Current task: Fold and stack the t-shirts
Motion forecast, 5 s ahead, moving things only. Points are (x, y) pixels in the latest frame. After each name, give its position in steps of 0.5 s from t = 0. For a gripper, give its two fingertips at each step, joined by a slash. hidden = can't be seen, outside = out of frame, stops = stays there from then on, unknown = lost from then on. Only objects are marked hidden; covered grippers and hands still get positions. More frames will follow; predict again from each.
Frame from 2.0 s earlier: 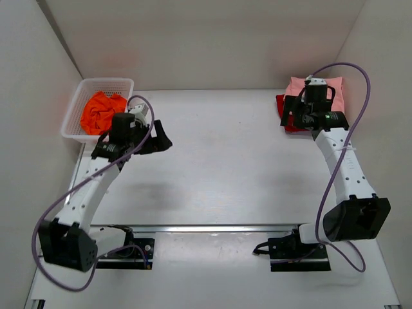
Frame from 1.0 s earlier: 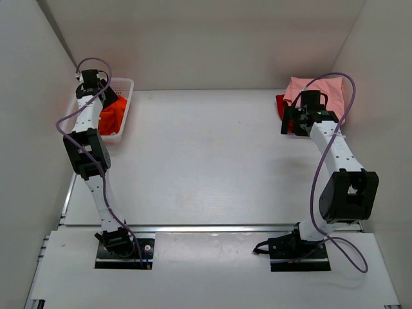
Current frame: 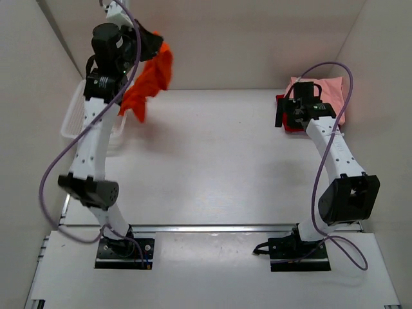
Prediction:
orange t-shirt: (147, 80) (214, 135) (213, 164) (213, 165) (214, 165) (210, 164) (206, 164) (206, 146) (202, 120) (215, 122) (205, 150)
robot's left gripper: (158, 37)/(158, 37) (165, 88)/(165, 88) (160, 154)/(171, 150) (162, 193)/(174, 190) (185, 190)/(185, 190) (161, 169)/(161, 169) (160, 175)/(160, 175) (147, 91)/(147, 91) (128, 76)/(128, 76) (109, 56)/(109, 56) (147, 84)/(147, 84)
robot's right gripper: (282, 124)/(308, 125) (275, 122)/(300, 125) (260, 157)/(284, 159) (261, 165)/(284, 171) (266, 179)/(288, 188) (262, 190)/(285, 200) (274, 202)/(276, 203) (271, 123)/(272, 123) (294, 107)/(296, 108) (335, 94)/(337, 95) (280, 103)/(282, 104)

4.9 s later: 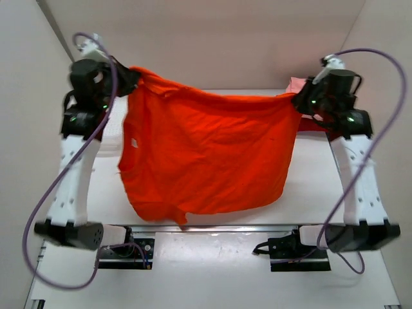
orange t-shirt: (205, 151) (205, 148) (205, 147) (205, 147) (205, 147) (205, 146) (208, 148) (212, 155) (211, 151) (211, 147) (212, 145)
robot's left gripper: (138, 72)/(138, 72) (148, 86)/(155, 81) (156, 151)/(167, 147) (152, 184)/(164, 181) (151, 193)/(161, 192) (159, 195)/(159, 195) (157, 183)/(157, 183) (155, 194)/(155, 194) (158, 160)/(158, 160) (160, 144)/(160, 144) (160, 134)/(160, 134)
robot's right gripper: (292, 100)/(293, 100) (264, 82)/(279, 85) (266, 152)/(283, 155) (264, 173)/(281, 179) (266, 173)/(281, 178) (270, 178)/(272, 178) (274, 179)/(276, 180) (283, 193)/(284, 193) (282, 178)/(284, 179) (278, 165)/(281, 166) (286, 157)/(290, 161)

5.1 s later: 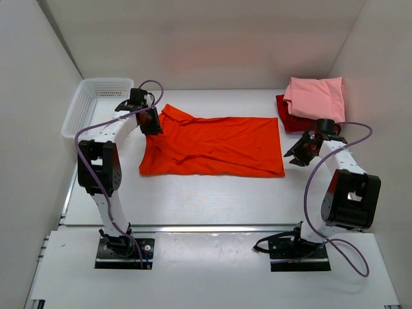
orange t-shirt: (212, 145) (212, 145) (212, 145) (214, 144) (214, 144) (214, 144) (212, 153) stops
robot's left gripper: (158, 134)/(162, 132) (155, 145)/(162, 143) (156, 147)/(163, 144) (156, 147)/(163, 144) (156, 148)/(164, 146) (165, 158)/(173, 156) (162, 169)/(169, 168) (159, 156)/(169, 153) (162, 157)/(171, 155) (167, 163)/(176, 161) (172, 171)/(182, 169)
robot's right gripper: (285, 156)/(290, 161) (266, 159)/(273, 160) (274, 172)/(281, 171) (279, 161)/(281, 161) (279, 147)/(285, 148) (277, 161)/(279, 161) (280, 179)/(281, 180) (278, 162)/(283, 163) (275, 156)/(281, 157) (276, 154)/(278, 155) (276, 154)/(278, 155)

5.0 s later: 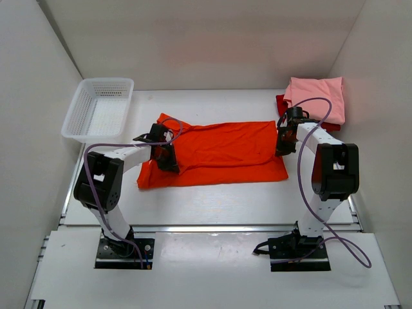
robot's left gripper: (177, 171)/(179, 170) (176, 164)/(176, 164) (169, 167)/(169, 167) (166, 182)/(166, 182) (166, 178)/(166, 178) (170, 162)/(170, 162) (166, 157)/(170, 156) (166, 132)/(174, 130) (160, 121)/(168, 119) (162, 124)/(170, 122) (166, 125)/(166, 125)
robot's right gripper: (276, 154)/(278, 155) (280, 155)/(282, 155) (286, 173)/(287, 174) (292, 186)/(294, 187) (289, 190)/(290, 191) (286, 173)/(287, 174) (280, 162)/(285, 163) (277, 137)/(286, 138) (270, 134)/(279, 135) (269, 122)/(278, 123) (269, 121)/(277, 123)

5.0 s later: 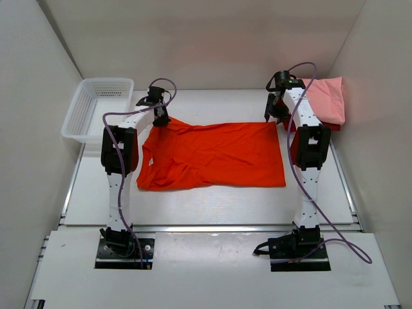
orange t-shirt: (211, 155) (211, 155) (211, 155) (211, 155) (211, 158) (211, 161) (210, 163) stops
robot's left gripper: (166, 125)/(166, 125) (165, 125)/(165, 125) (165, 123)/(165, 123) (166, 123)/(166, 123) (163, 129)/(163, 129) (163, 141)/(163, 141) (160, 150)/(160, 150) (159, 159)/(159, 159) (157, 160)/(157, 160) (153, 164)/(160, 162) (154, 148)/(161, 146)
robot's right gripper: (269, 121)/(277, 123) (271, 123)/(279, 125) (268, 122)/(274, 124) (271, 120)/(273, 121) (271, 128)/(272, 128) (275, 141)/(276, 141) (278, 145)/(279, 145) (276, 154)/(277, 154) (277, 159)/(279, 159) (278, 161)/(282, 161) (273, 155)/(279, 155)

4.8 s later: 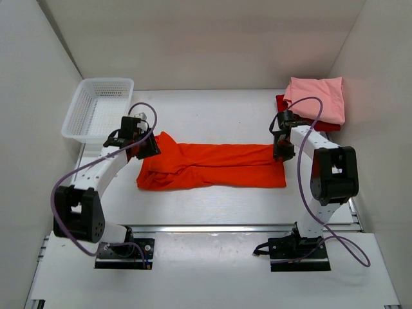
orange t-shirt: (210, 165) (210, 165) (210, 165) (210, 166) (210, 167) (210, 167) (213, 166) (217, 161) (217, 157) (212, 161) (211, 162)
robot's left gripper: (153, 154)/(160, 152) (155, 139)/(163, 137) (158, 136)/(164, 135) (160, 139)/(160, 139) (155, 164)/(155, 164) (148, 169)/(157, 167) (162, 168)/(162, 168) (172, 154)/(172, 154) (199, 121)/(199, 121) (194, 117)/(194, 117) (195, 106)/(199, 106)
robot's right gripper: (277, 159)/(282, 160) (272, 154)/(277, 155) (271, 154)/(277, 155) (269, 155)/(274, 155) (268, 150)/(273, 150) (265, 152)/(270, 152) (269, 148)/(270, 148) (265, 163)/(266, 163) (230, 191)/(232, 192) (224, 204)/(225, 205) (225, 199)/(228, 200)

